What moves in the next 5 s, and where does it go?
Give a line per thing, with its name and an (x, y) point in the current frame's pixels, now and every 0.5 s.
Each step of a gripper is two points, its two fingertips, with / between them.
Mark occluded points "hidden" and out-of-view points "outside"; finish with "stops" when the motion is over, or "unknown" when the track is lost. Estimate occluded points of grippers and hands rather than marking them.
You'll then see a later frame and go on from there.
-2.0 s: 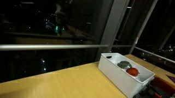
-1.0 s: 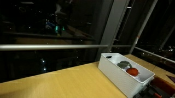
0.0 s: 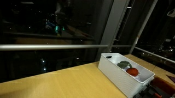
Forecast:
red plush radish with green leaves: (129, 69) (129, 69) (129, 69) (129, 68) (132, 66) (135, 65) (140, 51) (125, 37) (109, 44) (108, 52) (109, 59)
gripper: (167, 47)/(165, 46) (150, 53)/(145, 55) (142, 62)/(136, 64) (137, 69)/(131, 71) (136, 74)/(131, 76) (137, 71)/(135, 72) (145, 53)/(144, 53) (129, 38)/(128, 39) (112, 44)/(111, 45) (112, 54)/(111, 54) (115, 57)/(113, 59)

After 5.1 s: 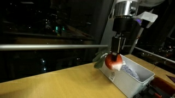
red plush radish with green leaves: (109, 61) (102, 93) (102, 93) (102, 93) (102, 93) (102, 93) (102, 93) (102, 93) (102, 93) (102, 93) hidden
purple checkered cloth: (128, 72) (128, 72) (128, 72) (128, 72) (128, 72) (129, 73) (133, 72) (143, 65) (149, 51) (150, 40) (132, 54)
gripper: (117, 57)/(114, 59) (126, 51)/(122, 53) (131, 51)/(125, 52) (127, 59)/(121, 60) (125, 75)/(119, 75) (126, 78)/(121, 78) (135, 74)/(134, 74) (151, 60)/(150, 60) (161, 33)/(160, 33) (165, 6)/(164, 6) outside

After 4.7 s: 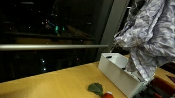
purple checkered cloth: (151, 35) (115, 70) (92, 91) (90, 91) stops
gripper: outside outside outside outside (140, 26)/(133, 25) (140, 51)/(135, 54) (141, 60)/(137, 66) (133, 63)/(129, 68) (127, 71)/(123, 75) (125, 77)/(120, 81) (123, 78)/(121, 80)

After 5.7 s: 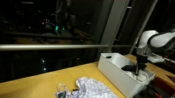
white towel: (136, 76) (141, 64) (141, 45) (131, 34) (111, 46) (99, 62) (93, 78) (89, 91) stops
dark blue cloth: (131, 70) (138, 58) (138, 36) (127, 19) (106, 26) (93, 42) (84, 66) (77, 84) stops
gripper: (138, 76)/(136, 77) (147, 58)/(145, 58) (152, 32)/(150, 31) (145, 8)/(144, 6) (120, 17)/(118, 16) (111, 29)/(106, 27) (111, 26)/(104, 21) (111, 28)/(104, 25) (111, 28)/(104, 27) (105, 37)/(102, 40) (97, 50)/(96, 58)

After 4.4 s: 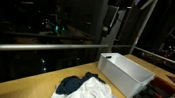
white towel: (89, 91) (89, 91) (89, 91) (89, 91) (89, 92) (88, 93) (93, 84) (102, 71) (115, 59) (132, 48) (146, 41)
dark blue cloth: (77, 84) (77, 84) (77, 84) (76, 84) (75, 85) (74, 86) (83, 74) (96, 57) (111, 46) (126, 40) (137, 38)
gripper: (107, 34)/(103, 36) (98, 47)/(97, 55) (91, 62)/(91, 71) (87, 78)/(87, 89) (85, 86)/(85, 96) (84, 88)/(83, 92) (90, 81)/(90, 82) (107, 50)/(106, 50) (134, 21)/(134, 21) (164, 3)/(164, 3) (157, 17)/(156, 17)

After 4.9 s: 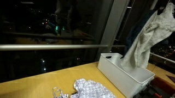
purple checkered cloth: (88, 91) (88, 91) (88, 91) (88, 91) (88, 91) (88, 91) (88, 91) (88, 92) (89, 92) (91, 89) (94, 86)
white towel: (147, 38) (138, 61) (132, 73) (130, 77) (130, 77) (130, 77) (130, 77) hidden hidden hidden hidden
dark blue cloth: (138, 35) (128, 55) (125, 69) (126, 73) (126, 73) (126, 73) (126, 73) hidden hidden hidden hidden
gripper: (159, 15)/(159, 14) (145, 36)/(145, 36) (144, 43)/(143, 44) (133, 42)/(133, 44) (114, 53)/(113, 58) (104, 66)/(102, 74) (104, 78)/(101, 89) (102, 89)/outside (102, 94)/outside outside (97, 94)/(96, 97)

